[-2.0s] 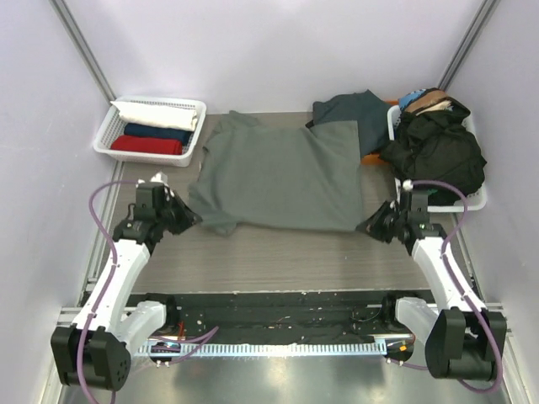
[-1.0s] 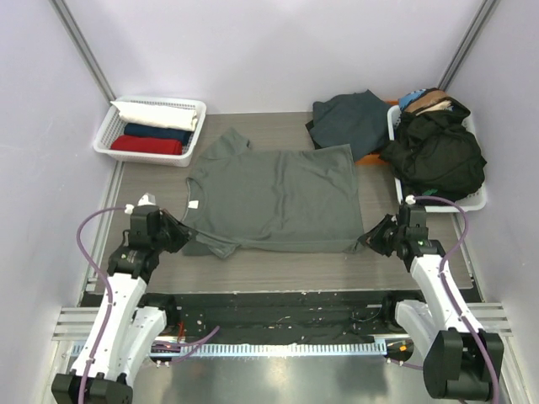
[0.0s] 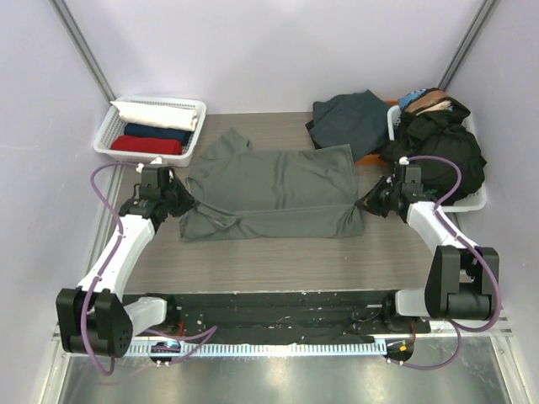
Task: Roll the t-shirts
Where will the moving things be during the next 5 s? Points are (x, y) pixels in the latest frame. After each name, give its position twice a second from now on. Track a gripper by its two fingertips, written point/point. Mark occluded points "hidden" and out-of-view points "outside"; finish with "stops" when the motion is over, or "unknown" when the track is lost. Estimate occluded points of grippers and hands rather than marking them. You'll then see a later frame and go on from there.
robot's left gripper: (197, 202)/(197, 202) (200, 198)/(201, 198) (204, 194)/(205, 193) (195, 190)/(211, 179) (190, 231)/(202, 220) (186, 234)/(197, 222) (185, 239)/(194, 226) (185, 243)/(192, 231) (183, 237)/(189, 228) (184, 217)/(185, 217) (181, 211)/(181, 210)
robot's right gripper: (357, 204)/(357, 204) (354, 203)/(354, 203) (355, 198)/(355, 199) (359, 186)/(369, 195) (352, 227)/(360, 235) (357, 229)/(364, 238) (364, 229)/(364, 229) (364, 226)/(364, 226) (365, 225)/(365, 225) (367, 217)/(367, 217) (371, 200)/(371, 200)

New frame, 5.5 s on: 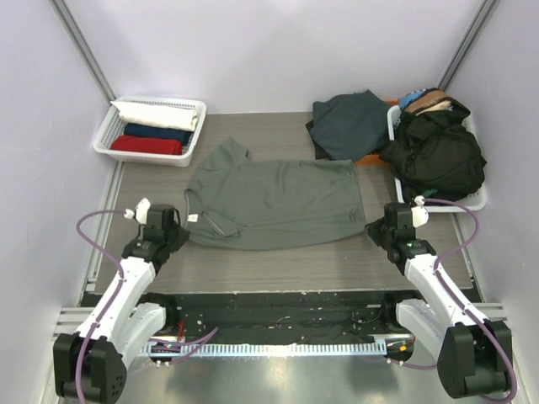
grey-green t-shirt: (270, 199) (270, 199) (267, 203) (267, 207) (268, 211) stops
robot's left gripper: (185, 233)/(185, 233) (182, 233)/(182, 233) (179, 246)/(179, 246) (178, 255)/(178, 254) (167, 252)/(174, 239) (186, 235)/(186, 235) (195, 242)/(195, 242) (195, 247)/(195, 247) (194, 244)/(194, 243) (190, 212)/(191, 211) (208, 187)/(209, 186)
robot's right gripper: (369, 227)/(369, 227) (369, 223)/(369, 223) (369, 224)/(369, 224) (371, 245)/(371, 245) (371, 229)/(376, 234) (289, 226)/(289, 226) (229, 230)/(229, 230) (228, 228)/(228, 228) (236, 221)/(236, 221) (285, 186)/(287, 187) (327, 191)/(327, 191)

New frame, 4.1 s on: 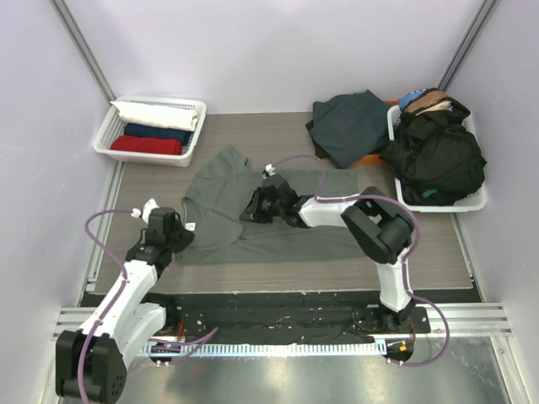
robot's left gripper: (191, 234)/(192, 234) (196, 211)/(197, 210) (212, 190)/(213, 189) (209, 218)/(210, 217) (209, 235)/(210, 235) (209, 245)/(210, 245) (198, 212)/(206, 209) (213, 171)/(220, 168) (213, 159)/(221, 156) (212, 155)/(221, 152) (214, 157)/(226, 153)
robot's right gripper: (242, 216)/(243, 217) (305, 186)/(305, 186) (330, 201)/(330, 201) (346, 226)/(346, 226) (347, 238)/(347, 238) (352, 249)/(352, 249) (352, 202)/(358, 205) (348, 181)/(359, 185) (346, 173)/(357, 177) (349, 178)/(352, 179) (349, 177)/(354, 179)

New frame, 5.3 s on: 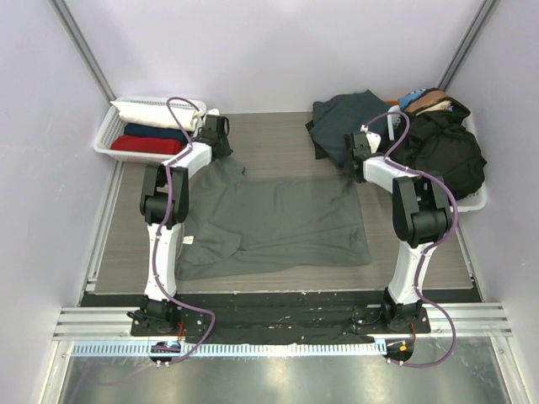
grey-green t-shirt: (268, 221) (269, 221) (269, 221) (269, 221) (269, 221) (269, 221) (269, 221) (269, 222) (270, 226) (271, 231) (271, 234)
robot's left gripper: (223, 153)/(226, 151) (224, 155)/(224, 155) (224, 154)/(224, 154) (225, 148)/(225, 148) (225, 147)/(225, 147) (225, 148)/(225, 148) (221, 147)/(221, 147) (217, 156)/(218, 156) (211, 170)/(212, 169) (200, 189)/(201, 189) (195, 199)/(196, 199)
robot's right gripper: (351, 176)/(354, 177) (353, 176)/(353, 176) (348, 168)/(362, 173) (351, 171)/(357, 173) (351, 174)/(357, 176) (356, 174)/(358, 175) (355, 172)/(355, 172) (359, 173)/(359, 173) (363, 181)/(363, 181) (363, 195)/(363, 195) (365, 201)/(365, 201)

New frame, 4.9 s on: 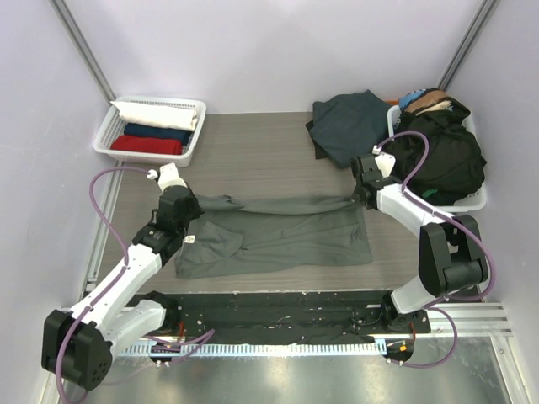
robot's left gripper: (195, 198)/(195, 198) (196, 213)/(196, 213) (199, 226)/(200, 226) (199, 222)/(199, 221) (197, 222)/(197, 222) (197, 228)/(197, 228) (198, 234)/(198, 234) (198, 234)/(198, 234) (198, 234)/(198, 233) (192, 242)/(205, 236) (195, 216)/(200, 213)
robot's right gripper: (365, 200)/(365, 200) (365, 214)/(365, 214) (362, 216)/(370, 219) (352, 206)/(357, 208) (344, 215)/(344, 215) (347, 218)/(347, 218) (308, 211)/(308, 211) (301, 226)/(301, 226) (305, 228)/(305, 228) (296, 214)/(298, 215) (254, 210)/(260, 210)

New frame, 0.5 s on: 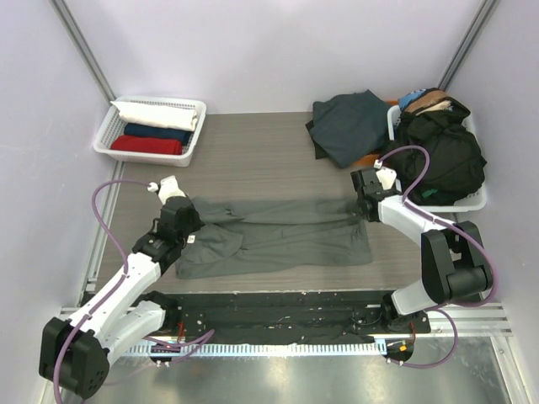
robot's left gripper: (196, 213)/(196, 213) (199, 226)/(200, 226) (199, 222)/(199, 221) (197, 222)/(197, 222) (197, 228)/(197, 228) (198, 234)/(198, 234) (198, 234)/(198, 234) (198, 234)/(198, 233) (192, 242)/(205, 236) (195, 216)/(200, 213) (198, 218)/(198, 218)
robot's right gripper: (365, 214)/(365, 214) (362, 216)/(370, 219) (352, 206)/(357, 208) (344, 216)/(344, 216) (347, 218)/(347, 218) (308, 211)/(308, 211) (301, 226)/(301, 226) (305, 228)/(305, 228) (296, 214)/(298, 215) (254, 210)/(260, 210) (228, 218)/(233, 217)

